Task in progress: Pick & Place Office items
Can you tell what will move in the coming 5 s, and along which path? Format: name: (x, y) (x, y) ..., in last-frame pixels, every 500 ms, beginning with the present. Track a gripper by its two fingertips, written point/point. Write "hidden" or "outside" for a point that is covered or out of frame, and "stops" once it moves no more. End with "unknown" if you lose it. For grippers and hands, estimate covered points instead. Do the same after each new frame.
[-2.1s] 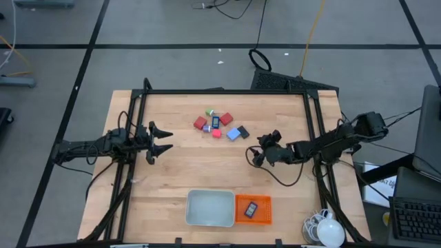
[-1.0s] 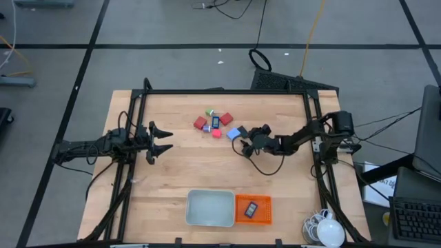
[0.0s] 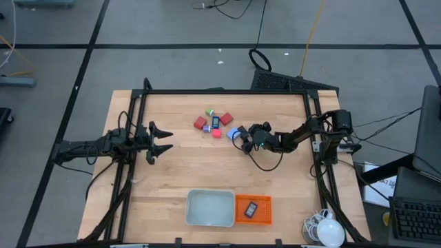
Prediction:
small black box: (243, 132) (243, 131) (243, 131) (243, 130) (243, 130) (245, 129) (246, 128) (248, 128) (256, 128) (263, 132) (262, 138)
robot's right gripper: (242, 134)/(250, 127) (243, 133)/(250, 127) (244, 132)/(249, 128) (244, 133)/(249, 129) (244, 133)/(248, 129) (243, 133)/(247, 129) (245, 131)/(250, 126) (248, 130)/(253, 125) (256, 130)/(260, 126) (264, 133)/(268, 128) (263, 142)/(264, 137)

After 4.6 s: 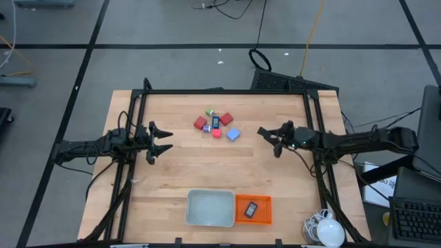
small black box: (264, 133) (261, 140) (261, 149) (262, 160) (269, 177) (276, 192) (279, 202) (271, 208) (263, 218) (257, 218) (253, 214)
robot's right gripper: (264, 135)/(267, 130) (263, 143)/(264, 138) (263, 151)/(262, 145) (265, 161)/(263, 155) (273, 179)/(268, 172) (281, 195)/(276, 188) (283, 204)/(277, 198) (276, 212)/(270, 205) (268, 222)/(262, 214) (255, 217)/(250, 209) (255, 216)/(251, 208)

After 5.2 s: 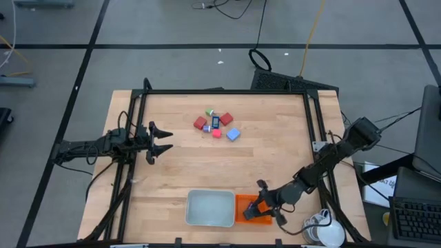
small black box: (251, 213) (250, 213) (250, 213) (247, 216) (247, 216) (247, 216) (246, 216) (246, 216) (246, 216) (244, 216) (242, 216)
robot's right gripper: (255, 216)/(251, 208) (254, 215)/(251, 208) (254, 216)/(251, 208) (253, 218)/(249, 208) (269, 231)/(262, 222) (286, 232)/(281, 223) (281, 230)/(277, 222) (279, 232)/(274, 224) (280, 232)/(276, 224) (278, 235)/(273, 227) (278, 234)/(274, 227)

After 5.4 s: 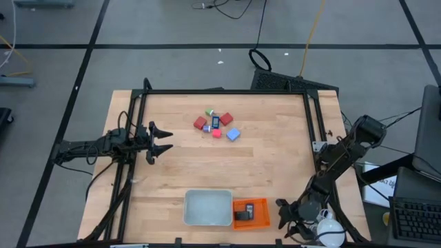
robot's left gripper: (173, 134)/(173, 145) (173, 134)/(173, 145) (173, 134)/(173, 145) (173, 134)/(173, 145) (173, 134)/(173, 145) (173, 134)/(173, 145) (173, 134)/(173, 145) (173, 134)/(173, 145) (173, 134)/(173, 145) (170, 129)/(169, 140) (163, 115)/(166, 123)
robot's right gripper: (284, 238)/(279, 231) (293, 239)/(286, 232) (302, 233)/(293, 226) (287, 202)/(281, 194) (280, 173)/(278, 165) (280, 162)/(280, 154) (275, 141)/(278, 134) (279, 116)/(285, 111) (269, 125)/(272, 118) (267, 130)/(269, 123) (267, 130)/(268, 123)

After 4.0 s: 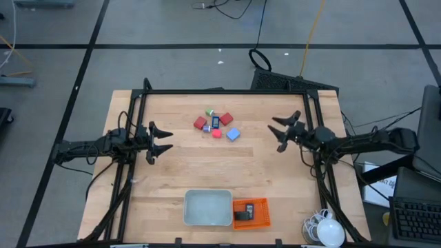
small purple and white item: (207, 128) (207, 128) (207, 128) (207, 128) (207, 128) (207, 128) (207, 128) (207, 133) (206, 137) (206, 141) (206, 141)
robot's left gripper: (173, 134)/(173, 145) (170, 129)/(169, 140) (163, 115)/(166, 123) (166, 115)/(170, 119) (173, 115)/(181, 119) (186, 115)/(195, 121) (198, 118)/(207, 123) (196, 120)/(205, 125) (193, 123)/(202, 127) stops

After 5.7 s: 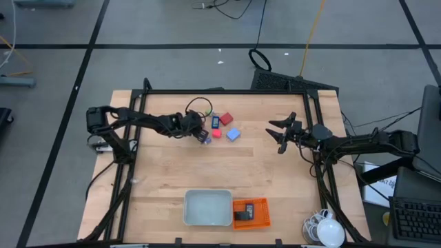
dark red box: (199, 124) (201, 132) (203, 140) (204, 153) (204, 173) (203, 193) (202, 202) (201, 201) (199, 202) (198, 205) (198, 205)
robot's left gripper: (198, 126)/(202, 128) (202, 122)/(205, 126) (205, 131)/(207, 135) (207, 155)/(208, 160) (204, 178)/(203, 184) (205, 199)/(204, 206) (205, 200)/(204, 206) (204, 199)/(203, 205) (203, 197)/(202, 207) (204, 203)/(203, 212) (206, 204)/(205, 213)

